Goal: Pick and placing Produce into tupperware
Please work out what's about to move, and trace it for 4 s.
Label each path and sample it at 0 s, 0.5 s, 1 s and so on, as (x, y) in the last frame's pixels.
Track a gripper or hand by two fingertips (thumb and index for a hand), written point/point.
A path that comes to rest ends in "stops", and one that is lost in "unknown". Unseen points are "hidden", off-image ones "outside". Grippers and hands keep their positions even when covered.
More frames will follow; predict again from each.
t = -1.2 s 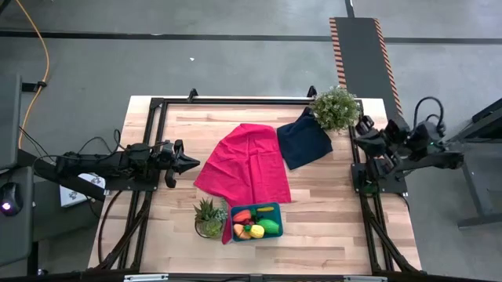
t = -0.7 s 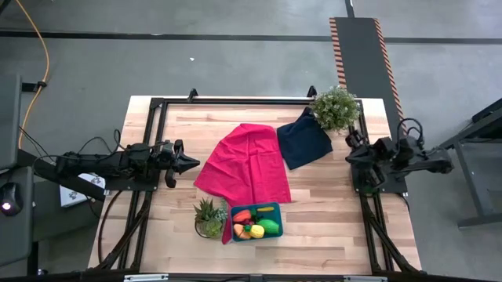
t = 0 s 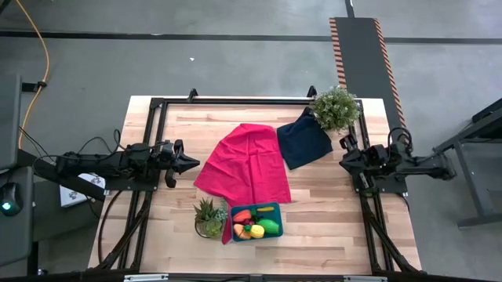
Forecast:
human hand: outside outside outside outside outside outside (0, 209)/(8, 202) (1, 187)/(14, 179) (1, 188)/(13, 182)
robot's right gripper: (339, 163)/(339, 163) (322, 153)/(322, 153) (315, 157)/(315, 157) stops

